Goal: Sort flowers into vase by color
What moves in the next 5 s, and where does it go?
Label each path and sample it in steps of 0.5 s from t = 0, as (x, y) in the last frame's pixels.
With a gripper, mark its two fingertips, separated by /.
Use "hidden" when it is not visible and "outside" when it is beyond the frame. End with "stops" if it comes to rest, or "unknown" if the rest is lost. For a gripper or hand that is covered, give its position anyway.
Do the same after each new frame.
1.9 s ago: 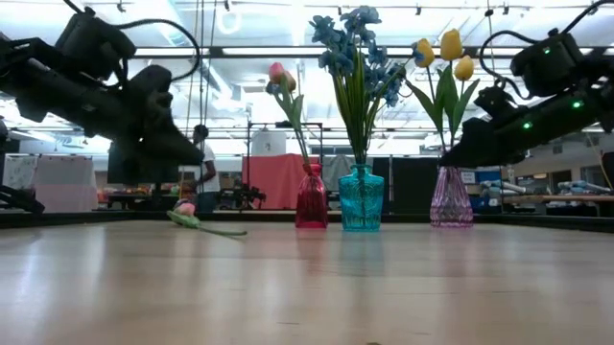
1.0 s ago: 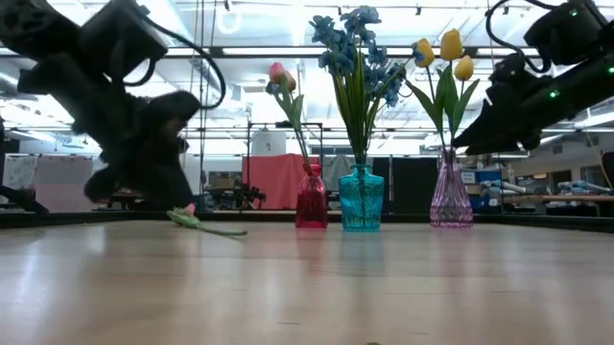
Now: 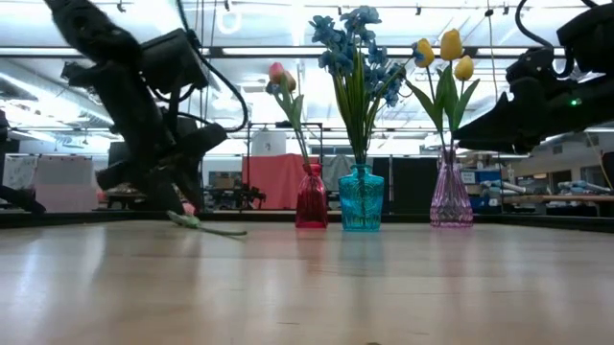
pink tulip with green stem: (198, 221) (198, 221) (189, 219) (186, 218) (188, 220) (188, 221) (178, 221) (182, 180) (227, 139) (271, 99) (310, 67)
robot's left gripper: (183, 212)/(200, 207) (183, 232)/(199, 228) (170, 206)/(182, 209) (170, 200)/(180, 201) (176, 219)/(189, 219) (174, 230)/(187, 231) (184, 226)/(185, 227) (195, 181)/(195, 181) (226, 136)/(226, 136) (278, 80)/(278, 80) (312, 55)/(312, 55)
robot's right gripper: (453, 136)/(459, 145) (453, 136)/(457, 145) (454, 145)/(457, 155) (454, 152)/(457, 161) (452, 146)/(454, 156) (452, 145)/(453, 155) (452, 145)/(453, 154) (452, 145)/(453, 155) (446, 124)/(450, 141) (430, 40)/(434, 62) (425, 46)/(432, 62)

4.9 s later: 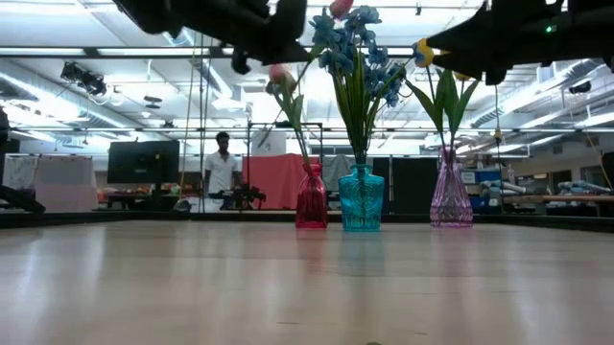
pink tulip with green stem: (307, 66) (320, 71) (325, 78) (331, 83) (334, 92) (327, 98) (322, 103) (331, 122) (334, 127) stops
blue glass vase: (361, 200) (361, 200) (361, 200) (363, 200) (377, 200) (382, 200) stops
bunch of blue flowers: (358, 84) (357, 84) (356, 84) (361, 85) (374, 89) (380, 90) stops
robot's left gripper: (306, 57)/(307, 57) (321, 59)/(321, 58) (324, 66)/(324, 66) (328, 78)/(328, 78) (335, 99)/(335, 99) (324, 98)/(324, 98) (316, 106)/(318, 106) (293, 92)/(302, 91) (211, 76)/(217, 71) (189, 79)/(194, 75) (166, 44)/(165, 37)
robot's right gripper: (425, 43)/(432, 61) (425, 44)/(430, 60) (425, 44)/(430, 60) (425, 45)/(430, 60) (425, 45)/(430, 61) (425, 48)/(430, 63) (425, 47)/(430, 63) (443, 32)/(440, 54) (474, 23)/(466, 50) (487, 31)/(483, 59) (479, 64)/(478, 90)

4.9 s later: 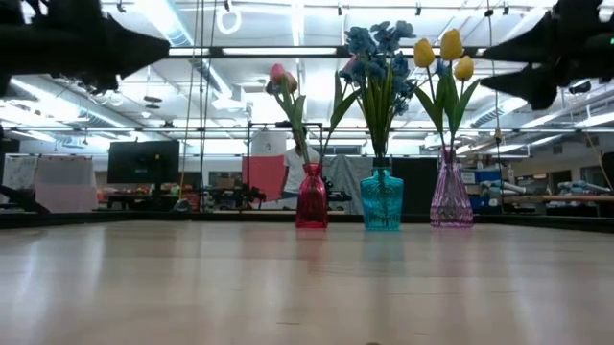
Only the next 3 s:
robot's left gripper: (169, 53)/(171, 47) (141, 14)/(128, 6) (160, 44)/(154, 38) (160, 44)/(154, 39) (151, 24)/(145, 16) stops
robot's right gripper: (483, 55)/(481, 81) (476, 67)/(475, 98) stops

